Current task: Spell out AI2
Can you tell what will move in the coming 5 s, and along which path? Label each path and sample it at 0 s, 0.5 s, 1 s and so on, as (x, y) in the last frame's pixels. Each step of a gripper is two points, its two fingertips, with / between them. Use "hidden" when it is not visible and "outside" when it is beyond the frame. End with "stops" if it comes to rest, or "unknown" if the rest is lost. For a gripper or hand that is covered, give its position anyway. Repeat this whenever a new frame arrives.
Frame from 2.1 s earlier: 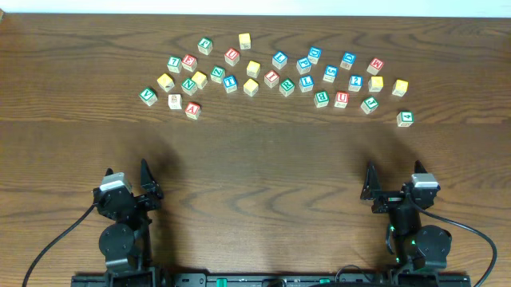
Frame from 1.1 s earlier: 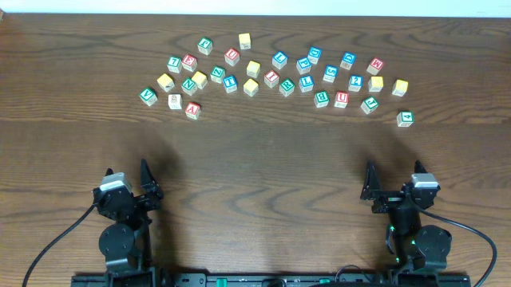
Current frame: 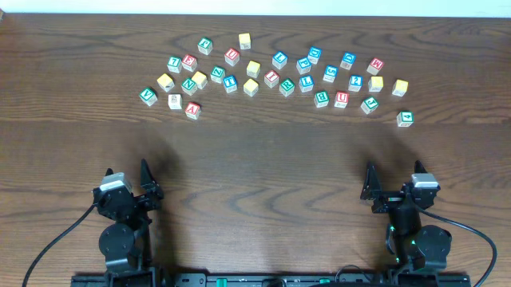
robot's left gripper: (113, 170)/(143, 162) (113, 170)/(143, 162) (113, 170)/(143, 162) (113, 170)/(143, 162) (113, 170)/(143, 162) (113, 168)/(143, 159) (104, 141)/(137, 134) (102, 114)/(136, 109) (110, 87)/(143, 84) (129, 76)/(160, 75) (158, 65)/(188, 68)
robot's right gripper: (370, 162)/(413, 161) (370, 162)/(413, 161) (371, 162)/(414, 161) (375, 161)/(418, 162) (377, 159)/(421, 159) (378, 157)/(423, 157) (380, 140)/(427, 139) (377, 115)/(424, 112) (372, 91)/(416, 87) (367, 84)/(408, 81) (367, 84)/(408, 80)

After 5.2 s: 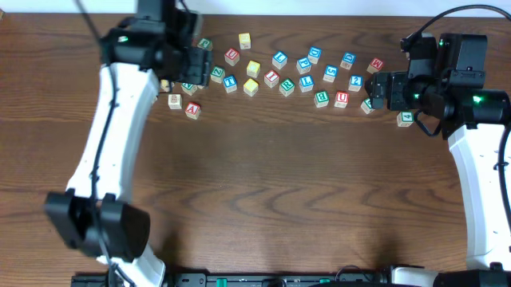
red letter A block: (192, 110) (192, 110) (192, 110) (192, 110) (192, 110) (194, 110) (207, 115) (231, 124) (244, 125) stops
robot's left gripper: (181, 65)/(210, 70) (176, 83)/(204, 85) (181, 98)/(203, 102) (186, 104)/(205, 109) (186, 107)/(205, 111) (192, 110)/(201, 111) (194, 115)/(203, 115) (232, 126)/(241, 127) (241, 124)/(250, 126) stops

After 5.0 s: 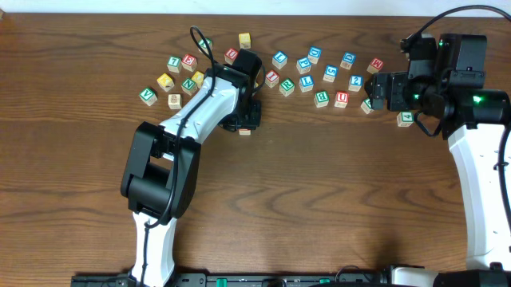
robot's left gripper: (240, 124)/(252, 125) (240, 124)/(252, 125) (233, 112)/(250, 113) (189, 90)/(210, 89) (165, 94)/(187, 91) (165, 84)/(188, 81) (157, 78)/(180, 75) (154, 78)/(177, 75) (147, 78)/(171, 75) stops
robot's right gripper: (366, 85)/(408, 81) (366, 85)/(408, 81) (366, 85)/(408, 81) (366, 85)/(408, 81) (361, 84)/(402, 80) (357, 76)/(397, 73) (337, 58)/(374, 61) (331, 68)/(366, 72) (336, 72)/(372, 75) stops

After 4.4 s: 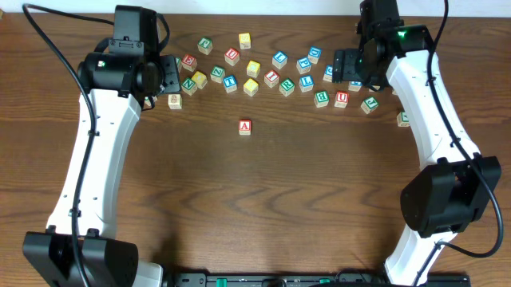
robot's right gripper: (337, 73)/(373, 76) (337, 75)/(374, 78) (337, 75)/(374, 78) (331, 76)/(367, 78) (315, 74)/(351, 76) (301, 66)/(334, 67) (267, 57)/(294, 56) (255, 68)/(275, 74) (261, 71)/(277, 77) (262, 72)/(277, 78) (266, 74)/(279, 79)

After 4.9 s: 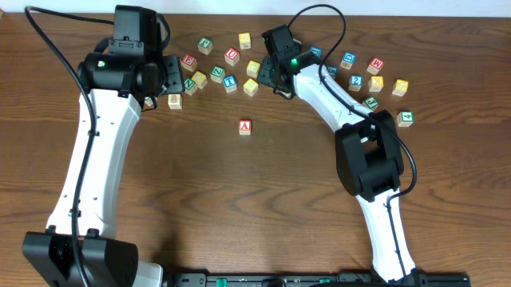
red letter I block: (271, 79) hidden hidden hidden hidden (279, 105) (264, 125) (262, 128) hidden (259, 130) hidden
robot's right gripper: (265, 74)/(278, 79) (266, 73)/(279, 78) (268, 75)/(278, 78) (270, 81)/(278, 81) (277, 73)/(285, 73) (272, 105)/(280, 104) (258, 124)/(265, 123) (259, 127)/(266, 127) (255, 129)/(263, 128) (252, 128)/(265, 127) (257, 129)/(266, 128)

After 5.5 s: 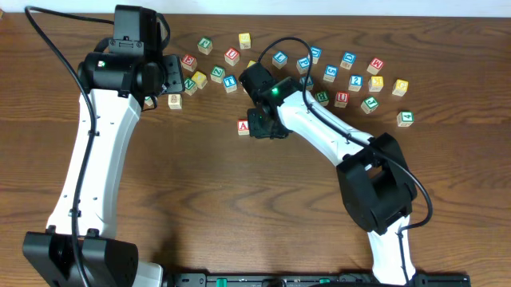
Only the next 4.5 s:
robot's right gripper: (262, 131)/(269, 130) (270, 131)/(275, 130) (266, 138)/(271, 137) (261, 131)/(266, 130) (258, 126)/(263, 126) (263, 129)/(267, 129) (260, 99)/(264, 99) (253, 104)/(257, 104) (250, 114)/(253, 113) (247, 114)/(253, 112)

